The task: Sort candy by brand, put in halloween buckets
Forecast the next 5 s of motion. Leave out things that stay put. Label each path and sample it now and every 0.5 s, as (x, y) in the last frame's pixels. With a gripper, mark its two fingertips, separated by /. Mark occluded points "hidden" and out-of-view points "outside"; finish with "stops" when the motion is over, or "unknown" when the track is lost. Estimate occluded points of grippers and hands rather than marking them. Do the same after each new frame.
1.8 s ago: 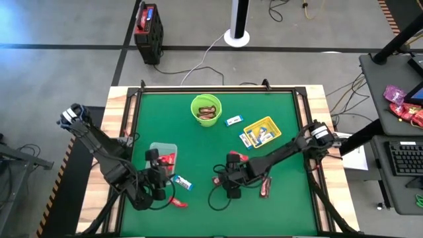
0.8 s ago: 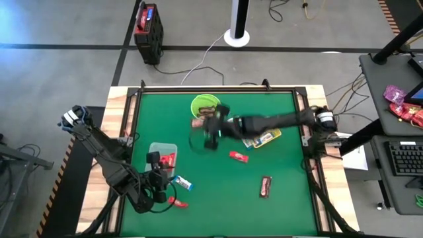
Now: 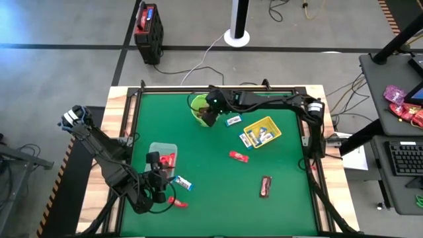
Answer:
blue and white candy bar: (183, 182) (183, 182) (183, 182) (183, 182) (183, 182) (187, 182) (194, 177) (198, 177) (201, 177) stops
robot's left gripper: (174, 168)/(175, 176) (171, 174)/(172, 182) (171, 175)/(171, 183) (171, 175)/(172, 183) (171, 175)/(172, 183) (171, 175)/(172, 183) (170, 175)/(171, 183) (170, 175)/(171, 183) (172, 177)/(172, 185) (190, 184)/(189, 186) (196, 178)/(196, 178)
robot's right gripper: (206, 111)/(210, 106) (194, 152)/(195, 145) (185, 183)/(187, 175) (182, 188)/(185, 177) (188, 188)/(189, 180) (191, 185)/(192, 182) (198, 182)/(198, 182) (200, 180)/(200, 180) (209, 177)/(209, 177) (214, 181)/(214, 181) (213, 185)/(214, 181)

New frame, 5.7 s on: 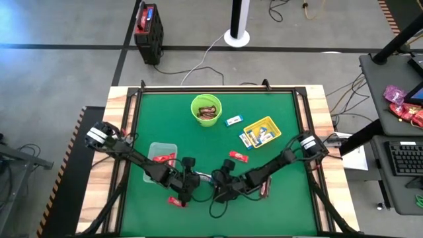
blue and white candy bar: (203, 177) (204, 177) (205, 177) (213, 172) (235, 155) (257, 138) stops
robot's left gripper: (196, 179)/(196, 179) (197, 180)/(197, 180) (197, 178)/(197, 178) (193, 179)/(193, 179) (185, 181)/(185, 181) (186, 180)/(186, 180) (185, 179)/(185, 179) (183, 177)/(183, 177) stops
robot's right gripper: (209, 182)/(212, 172) (209, 182)/(211, 177) (208, 182)/(209, 178) (215, 176)/(216, 172) (258, 139)/(261, 137) (259, 135)/(268, 131) (235, 155)/(240, 149) (250, 189)/(256, 184) (266, 189)/(274, 185) (262, 188)/(269, 185) (260, 190)/(266, 187)

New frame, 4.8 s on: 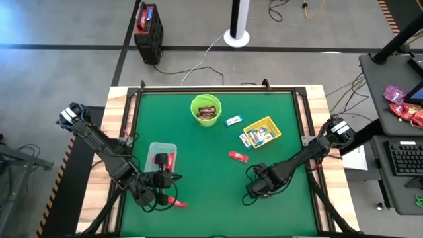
brown candy bar: hidden hidden (217, 144) (211, 105) (207, 109) stops
red candy bar: (178, 202) (178, 202) (178, 202) (178, 202) (178, 202) (178, 202) hidden hidden hidden hidden (166, 167)
robot's left gripper: (182, 176)/(182, 176) (182, 176)/(182, 176) (180, 185)/(180, 185) (176, 191)/(176, 191) (175, 190)/(173, 198) (177, 197)/(175, 207) (182, 205)/(180, 213) (184, 205)/(184, 208) (185, 199)/(185, 199) (165, 166)/(165, 166) (163, 164)/(163, 165)
robot's right gripper: (260, 190)/(267, 187) (257, 186)/(258, 185) (216, 145)/(216, 144) (209, 102)/(210, 101) (207, 103)/(211, 100) (209, 114)/(215, 108) (215, 136)/(219, 128) (217, 142)/(221, 134) (217, 142)/(221, 133) (218, 143)/(223, 135) (220, 145)/(224, 137)

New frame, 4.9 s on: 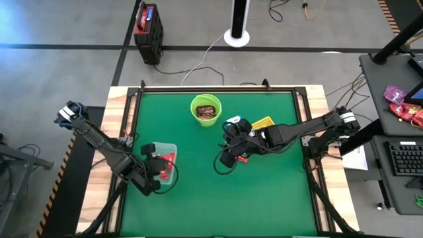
blue and white candy bar: (234, 120) hidden (234, 120) (234, 120) (234, 120) (234, 120) (237, 112) (248, 108) (260, 129) stops
robot's left gripper: (163, 165)/(163, 166) (163, 164)/(163, 170) (168, 152)/(170, 159) (168, 152)/(170, 159) (168, 152)/(170, 159) (168, 152)/(170, 159) (168, 152)/(170, 158) (168, 152)/(170, 158) (169, 152)/(171, 159) (169, 153)/(171, 159) (176, 160)/(178, 167)
robot's right gripper: (219, 144)/(224, 136) (224, 141)/(228, 133) (235, 117)/(238, 110) (232, 121)/(232, 114) (235, 123)/(235, 116) (236, 123)/(236, 120) (237, 118)/(237, 117) (250, 114)/(250, 114) (259, 128)/(261, 125) (252, 136)/(257, 131) (242, 161)/(243, 154)

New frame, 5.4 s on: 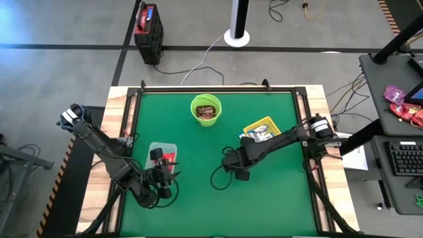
red candy bar: hidden hidden (217, 171) (211, 178) (204, 184) (198, 187) (187, 181) (162, 166) stops
robot's left gripper: (180, 164)/(181, 171) (180, 164)/(181, 171) (185, 171)/(185, 178) (194, 181)/(194, 189) (198, 183)/(198, 191) (199, 187)/(199, 188) (184, 182)/(184, 183) (159, 166)/(159, 168) (159, 165)/(159, 173) (173, 161)/(174, 169) (173, 153)/(174, 159)
robot's right gripper: (242, 162)/(243, 155) (241, 158)/(241, 156) (223, 173)/(223, 173) (206, 187)/(206, 186) (206, 188)/(205, 188) (205, 188)/(204, 185) (204, 185)/(202, 176) (204, 183)/(201, 174) (209, 173)/(209, 164) (228, 151)/(231, 148) (238, 149)/(238, 149)

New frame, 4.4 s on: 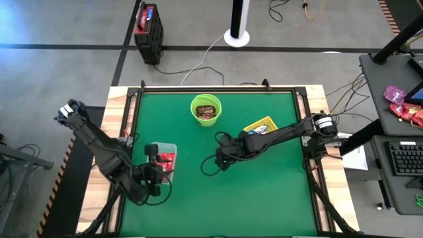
blue and white candy bar: hidden (246, 141) (246, 141) (245, 141) (241, 144) (236, 149) stops
robot's left gripper: (172, 162)/(173, 170) (173, 153)/(174, 160) stops
robot's right gripper: (224, 152)/(229, 147) (235, 149)/(236, 149) (247, 149)/(247, 149) (247, 148)/(247, 148) (242, 155)/(242, 155) (236, 151)/(236, 151) (238, 158)/(240, 156) (236, 158)/(240, 153) (232, 158)/(239, 150) (233, 158)/(240, 152) (234, 158)/(236, 156)

